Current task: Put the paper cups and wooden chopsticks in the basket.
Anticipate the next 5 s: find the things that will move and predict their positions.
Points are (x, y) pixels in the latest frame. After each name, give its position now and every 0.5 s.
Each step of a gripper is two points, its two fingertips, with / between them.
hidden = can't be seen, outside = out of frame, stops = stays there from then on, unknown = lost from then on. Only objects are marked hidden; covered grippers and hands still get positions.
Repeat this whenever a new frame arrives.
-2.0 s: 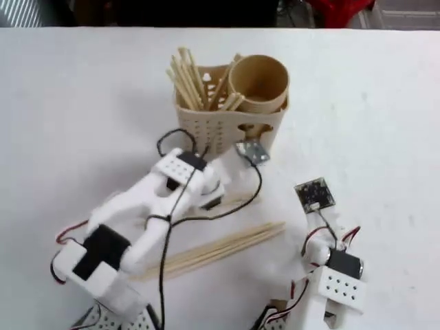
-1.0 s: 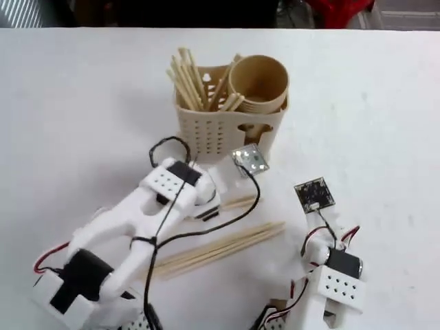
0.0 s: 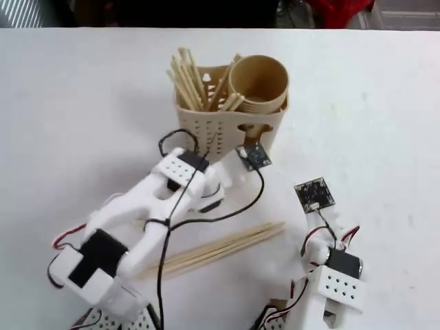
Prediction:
wooden chopstick: (196, 204) (190, 149) (190, 105) (198, 79) (206, 54) (203, 74) (200, 95) stops
wooden chopstick: (197, 206) (192, 153) (192, 110) (200, 83) (208, 55) (210, 84) (212, 113) stops
wooden chopstick: (208, 246) (208, 246) (208, 246) (208, 246) (208, 246) (208, 246) (208, 246) (208, 246) (208, 246) (210, 242) (210, 223)
wooden chopstick: (208, 250) (208, 250) (208, 250) (208, 250) (208, 250) (208, 250) (208, 250) (208, 250) (208, 250) (208, 249) (210, 231)
left gripper: (202, 206)/(199, 200) (197, 152)/(193, 145) (197, 107)/(191, 101) (203, 74)/(197, 71) (210, 42)/(203, 41) (170, 26)/(154, 23) (129, 10)/(104, 4) (98, 128)/(82, 125) (94, 135)/(81, 133) stops
right gripper: (310, 242)/(320, 239) (310, 242)/(320, 239) (310, 242)/(320, 239) (310, 242)/(320, 239) (310, 242)/(320, 239) (310, 242)/(320, 239) (310, 242)/(320, 239) (300, 229)/(311, 222) (223, 264)/(224, 243) (218, 259)/(217, 240) (213, 237)/(214, 220)

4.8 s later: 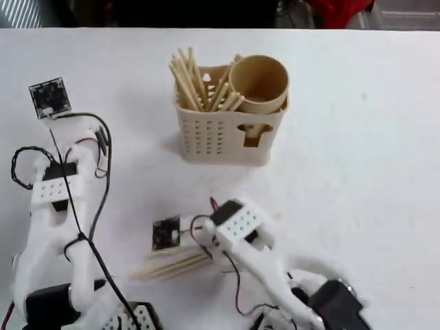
wooden chopstick: (212, 237) (206, 202) (204, 201) (202, 199) (202, 198) (204, 197) (206, 196) (209, 196) stops
wooden chopstick: (208, 247) (213, 206) (214, 205) (214, 203) stops
wooden chopstick: (202, 255) (198, 245) (197, 245) (195, 245) (194, 241) (192, 234) (191, 230) (192, 228) (193, 227) stops
wooden chopstick: (222, 255) (223, 251) (221, 248) (219, 245) (217, 237) (215, 227) (215, 221) (215, 221) (216, 220) (215, 218) (214, 217)
left gripper: (94, 135)/(81, 133) (94, 135)/(81, 133) (94, 135)/(81, 133) (94, 135)/(81, 133) (94, 135)/(81, 133) (93, 135)/(80, 133) (91, 134)/(78, 133) (88, 133)/(74, 133) stops
right gripper: (212, 250)/(211, 234) (214, 217)/(217, 200) (217, 228)/(219, 211) (220, 239)/(221, 222) (222, 238)/(223, 222) (224, 229)/(224, 215) (224, 224)/(223, 210) (221, 222)/(220, 209) (217, 221)/(216, 208) (215, 221)/(213, 208) (212, 220)/(210, 209)

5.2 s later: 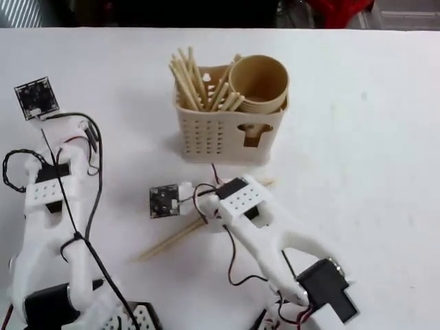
wooden chopstick: (212, 195) (212, 195) (212, 195) (212, 195) (212, 195) (212, 192) (213, 186) (208, 181) (198, 174) stops
wooden chopstick: (213, 200) (213, 200) (213, 200) (213, 200) (213, 200) (215, 197) (219, 192) (218, 187) (214, 181) stops
wooden chopstick: (196, 225) (195, 225) (194, 225) (193, 225) (194, 226) (203, 217) (218, 201) (219, 182) (209, 162) (201, 82) (193, 65)
wooden chopstick: (214, 216) (213, 216) (212, 216) (211, 217) (211, 217) (215, 220) (220, 223) stops
right gripper: (211, 220)/(209, 209) (210, 220)/(208, 208) (209, 221)/(207, 208) (207, 221)/(206, 207) (208, 222)/(206, 210) (211, 215)/(210, 205) (215, 201)/(216, 195) (216, 186)/(219, 181) (216, 170)/(219, 165) (191, 74)/(198, 70) (185, 61)/(192, 57)

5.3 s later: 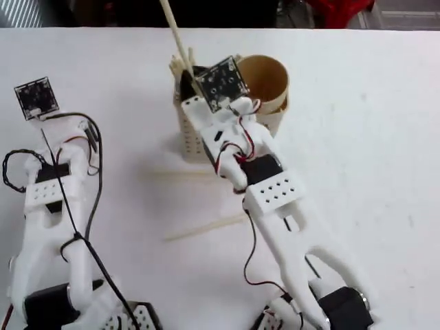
wooden chopstick: (191, 70) (194, 74) (205, 98) (206, 98) stops
wooden chopstick: (223, 223) (223, 223) (223, 223) (223, 223) (223, 223) (223, 223) (223, 220) (224, 217) (220, 187) (211, 116) (202, 45)
left gripper: (85, 131)/(71, 132) (85, 131)/(71, 132) (85, 131)/(71, 132) (122, 163)/(111, 158) (159, 195)/(151, 184) (197, 228)/(191, 210) (210, 223)/(205, 210) (223, 219)/(220, 210) (227, 182)/(224, 177) (217, 96)/(212, 92) (208, 10)/(201, 8)
right gripper: (186, 71)/(194, 67) (191, 80)/(199, 76) (188, 89)/(212, 74) (228, 136)/(250, 124) (269, 183)/(287, 174) (309, 230)/(324, 224) (312, 235)/(327, 229) (315, 240)/(329, 235) (316, 243)/(330, 238) stops

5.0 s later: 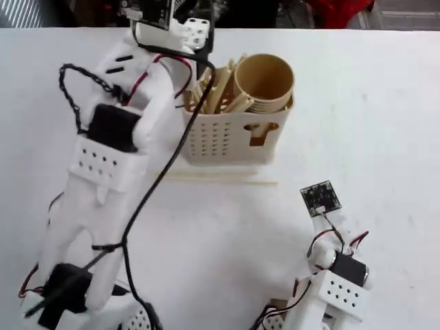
wooden chopstick: (203, 96) (203, 96) (203, 96) (203, 96) (203, 96) (203, 96) (203, 85) (204, 90) (203, 95) stops
wooden chopstick: (212, 107) (212, 107) (212, 107) (212, 107) (212, 107) (212, 107) (212, 89) (213, 98) (214, 107) stops
wooden chopstick: (197, 173) (197, 173) (197, 173) (197, 173) (197, 173) (197, 173) (197, 171) (194, 172) (192, 175) (187, 210) (186, 212)
wooden chopstick: (213, 180) (213, 180) (213, 180) (213, 180) (213, 180) (213, 180) (213, 177) (210, 169) (208, 173) (198, 212) (200, 219)
wooden chopstick: (210, 98) (210, 98) (210, 98) (210, 98) (210, 98) (210, 98) (211, 85) (211, 91) (210, 96) stops
wooden chopstick: (202, 45) (207, 48) (206, 49) (217, 100) (217, 100) (217, 100) (217, 85) (217, 91) (217, 98) stops
beige plastic basket: (236, 117) (236, 117) (236, 117) (236, 117) (236, 117) (236, 117) (234, 105) (236, 109) (236, 115) stops
stack of brown paper cups: (263, 91) (263, 91) (263, 91) (263, 91) (263, 91) (263, 91) (261, 73) (263, 80) (264, 89) stops
left gripper: (208, 10)/(201, 8) (213, 12)/(205, 11) (207, 21)/(200, 20) (206, 21)/(182, 16) (126, 132)/(111, 117) (160, 191)/(153, 175) (168, 177)/(162, 165) (173, 179)/(170, 172) (166, 187)/(164, 179) (155, 219)/(155, 212) (158, 222)/(158, 208)

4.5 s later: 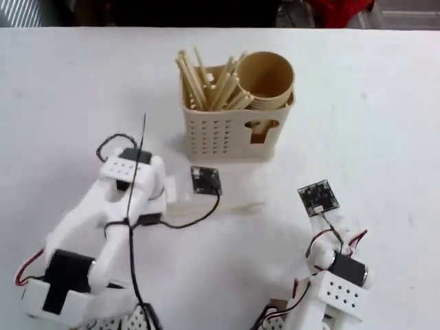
wooden chopstick: (187, 210) (186, 212) (186, 213) (186, 213) (186, 213) (186, 213) (185, 209) (199, 140) (217, 55) (212, 54) (214, 102)
wooden chopstick: (198, 212) (200, 219) stops
left gripper: (155, 219)/(155, 212) (158, 222)/(158, 208) (182, 218)/(179, 202) (199, 214)/(195, 201) (199, 208)/(196, 196) (195, 217)/(192, 204) (200, 210)/(198, 203) (218, 126)/(214, 122) (239, 23)/(232, 21) (232, 11)/(225, 9) (225, 30)/(204, 23)

